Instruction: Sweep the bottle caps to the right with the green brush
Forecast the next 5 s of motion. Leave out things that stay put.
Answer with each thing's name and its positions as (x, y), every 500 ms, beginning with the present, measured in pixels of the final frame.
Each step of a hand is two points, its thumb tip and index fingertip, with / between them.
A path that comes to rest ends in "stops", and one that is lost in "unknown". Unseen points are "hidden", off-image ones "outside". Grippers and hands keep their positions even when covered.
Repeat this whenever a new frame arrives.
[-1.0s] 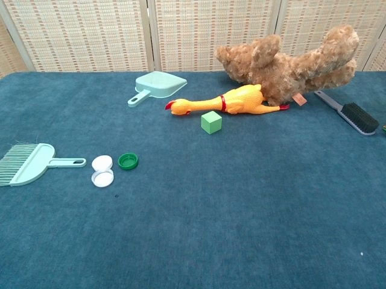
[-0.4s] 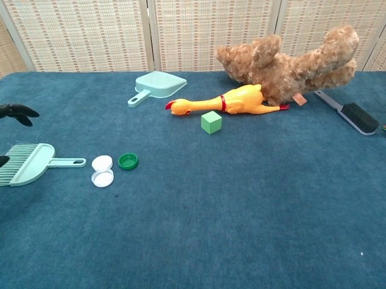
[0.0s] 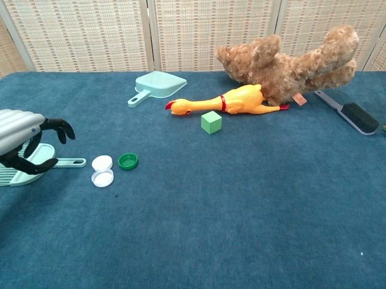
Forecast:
mint green hand brush: (33, 164) (33, 164) (33, 164) (34, 163) (38, 158) (45, 144) (55, 135) (68, 141) (81, 147) (101, 149) (131, 152)
white bottle cap: (102, 163) (102, 163) (102, 163) (102, 163) (102, 163) (102, 163) (102, 163) (102, 163) (102, 163) (116, 163) (143, 164)
white bottle cap: (103, 178) (103, 178) (103, 178) (103, 178) (103, 178) (103, 178) (103, 178) (103, 178) (103, 178) (114, 178) (140, 179)
green bottle cap: (128, 161) (128, 161) (128, 161) (128, 161) (128, 161) (128, 161) (128, 161) (128, 161) (128, 161) (138, 160) (158, 156)
robot hand: (57, 160)/(74, 138) (66, 168)/(82, 148) (65, 168)/(75, 156) (65, 168)/(71, 159) (69, 159)/(73, 148) (69, 132)/(72, 121) (67, 112)/(68, 107) (70, 112)/(74, 111) (82, 118)/(87, 117) (105, 121)/(109, 120) (136, 123)/(140, 123)

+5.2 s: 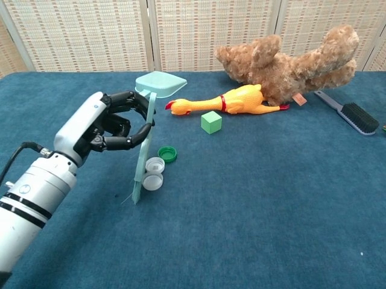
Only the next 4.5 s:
mint green hand brush: (144, 153) (151, 145) (145, 134) (163, 141) (167, 135) (130, 117) (78, 149) (62, 160) (65, 164) (66, 164)
white bottle cap: (155, 166) (170, 165) (176, 164) (178, 165) (182, 166) stops
white bottle cap: (152, 181) (167, 182) (169, 182) (173, 182) (180, 183) stops
green bottle cap: (167, 154) (170, 152) (170, 152) (175, 152) (184, 152) stops
robot hand: (150, 125)/(153, 124) (160, 117)/(161, 117) (155, 109)/(156, 107) (176, 118)/(177, 116) (180, 113)/(181, 109) (144, 103)/(146, 93) (104, 156)/(113, 146) (91, 170)/(99, 160) (96, 165)/(118, 126) (20, 135)/(36, 88)

